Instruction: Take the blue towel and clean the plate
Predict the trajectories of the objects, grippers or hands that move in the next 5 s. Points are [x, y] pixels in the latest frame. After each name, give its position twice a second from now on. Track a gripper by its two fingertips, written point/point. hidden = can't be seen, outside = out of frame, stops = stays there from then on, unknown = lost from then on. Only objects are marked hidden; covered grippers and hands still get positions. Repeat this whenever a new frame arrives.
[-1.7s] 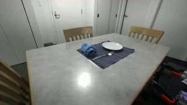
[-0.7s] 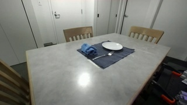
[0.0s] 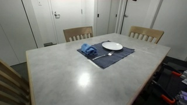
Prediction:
gripper: outside [122, 8]/[118, 3] [114, 20]/[110, 18] [109, 28]/[104, 28] [105, 33]/[99, 34] [103, 34]/[95, 35] [103, 33]/[94, 34] [98, 36]/[88, 36] [92, 39]/[82, 39] [92, 41]/[82, 42] [90, 44]/[81, 45]

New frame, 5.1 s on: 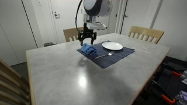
blue towel: [89, 50] [89, 50] [89, 50] [89, 50] [89, 46] [91, 41] [99, 38] [111, 37] [119, 37] [121, 40] [119, 43]
gripper: [91, 44]/[82, 46] [92, 45]/[83, 47] [92, 47]/[85, 48] [90, 48]/[87, 49] [88, 46]/[88, 46] [91, 39]/[90, 39] [98, 37]/[97, 37] [112, 36]/[111, 36] [118, 35]/[117, 36] [121, 39]/[120, 39] [119, 42]/[118, 42]

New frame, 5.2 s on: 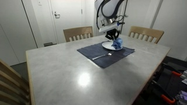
blue towel: [117, 44] [113, 46] [109, 45] [107, 45] [108, 44] [109, 44] [109, 44] [108, 44] [109, 44] [115, 45] [113, 45]
gripper: [116, 42]/[115, 43] [112, 46]/[111, 46] [107, 45]/[106, 45] [105, 46]/[104, 46] [105, 45]/[104, 45] [107, 44]/[106, 44] [106, 43]/[105, 43] [104, 40]/[103, 40] [108, 44]/[107, 44] [114, 44]/[113, 44] [111, 46]/[111, 46]

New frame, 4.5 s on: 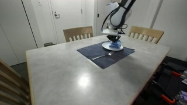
blue towel: [115, 45] [113, 45] [110, 46] [109, 45] [113, 45] [113, 47] [110, 45] [115, 45] [113, 46] [108, 45] [102, 43]
gripper: [114, 44]/[113, 44] [112, 46]/[111, 46] [109, 46]/[108, 46] [108, 45]/[107, 44] [111, 45]/[110, 45] [112, 47]/[111, 47] [108, 45]/[107, 45] [113, 46]/[112, 45] [111, 47]/[110, 47] [109, 46]/[108, 45] [108, 43]/[107, 42]

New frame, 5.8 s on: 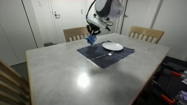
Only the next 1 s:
blue towel: [91, 39] [90, 44] [89, 49]
gripper: [91, 37]/[90, 37] [88, 45]/[87, 44] [89, 50]/[87, 50]

